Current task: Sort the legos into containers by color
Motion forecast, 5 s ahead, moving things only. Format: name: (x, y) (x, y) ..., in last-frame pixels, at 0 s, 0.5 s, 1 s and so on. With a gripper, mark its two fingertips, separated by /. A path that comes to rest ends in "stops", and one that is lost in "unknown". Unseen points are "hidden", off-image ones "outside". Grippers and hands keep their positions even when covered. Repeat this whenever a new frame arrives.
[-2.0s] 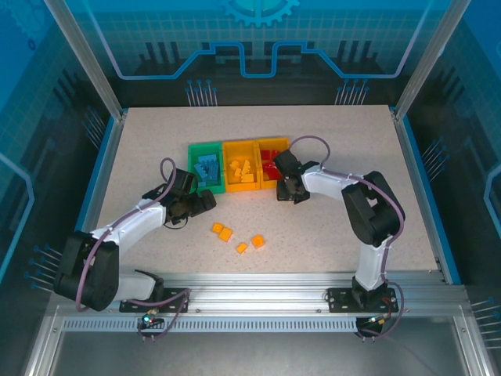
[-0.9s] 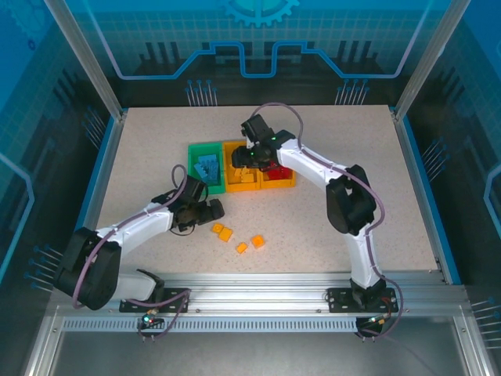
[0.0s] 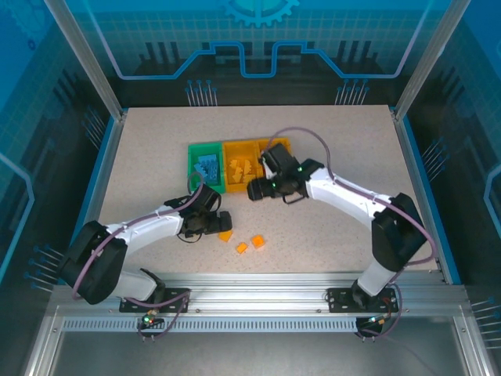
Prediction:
orange lego brick: (258, 241) hidden hidden hidden hidden hidden hidden (237, 170) stops
robot's left gripper: (199, 229)/(225, 225) (195, 228)/(221, 223) (194, 230)/(220, 225) (194, 230)/(220, 225) (193, 232)/(219, 225) (195, 233)/(221, 225) (206, 238)/(232, 233) (212, 236)/(239, 235) (223, 235)/(241, 236) (233, 233)/(243, 233) (250, 211)/(260, 210)
robot's right gripper: (253, 192)/(272, 189) (253, 242)/(273, 233) (252, 241)/(265, 234) (256, 239)/(265, 235) (244, 175)/(253, 175) (231, 166)/(249, 166) (235, 167)/(256, 167) (257, 168)/(279, 170) (279, 170)/(300, 174) (291, 170)/(312, 175) (296, 187)/(318, 192)

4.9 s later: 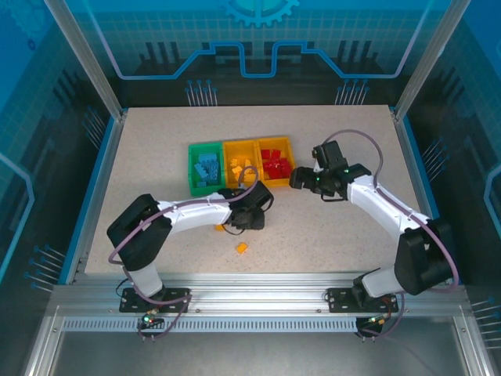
small orange lego brick: (242, 248) (242, 248) (242, 248) hidden hidden hidden hidden hidden (249, 158) (249, 158) hidden
robot's left gripper: (248, 222)/(257, 222) (244, 162)/(253, 161) (231, 159)/(251, 155) (212, 160)/(238, 153) (188, 185)/(213, 177) (182, 204)/(208, 195) (197, 219)/(224, 215) (205, 228)/(230, 226) (207, 231)/(225, 229) (210, 229)/(221, 228) (239, 174)/(249, 173)
robot's right gripper: (294, 180)/(316, 185) (289, 210)/(310, 210) (250, 242)/(270, 228) (237, 255)/(252, 239) (241, 252)/(249, 242) (238, 224)/(246, 218) (239, 170)/(247, 167) (235, 164)/(250, 161) (247, 165)/(267, 161) (287, 184)/(310, 181) (305, 194)/(329, 193)

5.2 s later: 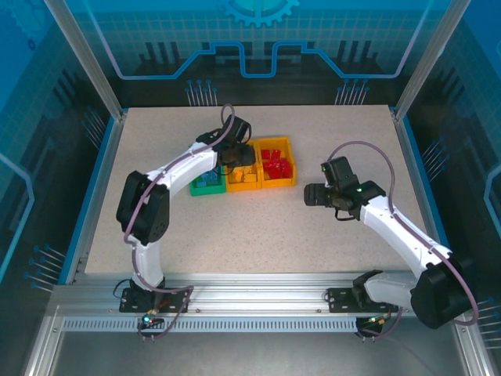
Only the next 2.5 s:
robot's left gripper: (239, 160)/(250, 159) (224, 165)/(250, 162) (180, 172)/(208, 172) (160, 178)/(187, 177) stops
robot's right gripper: (311, 194)/(335, 194) (325, 194)/(354, 193) (334, 184)/(361, 184) (327, 178)/(353, 176) stops

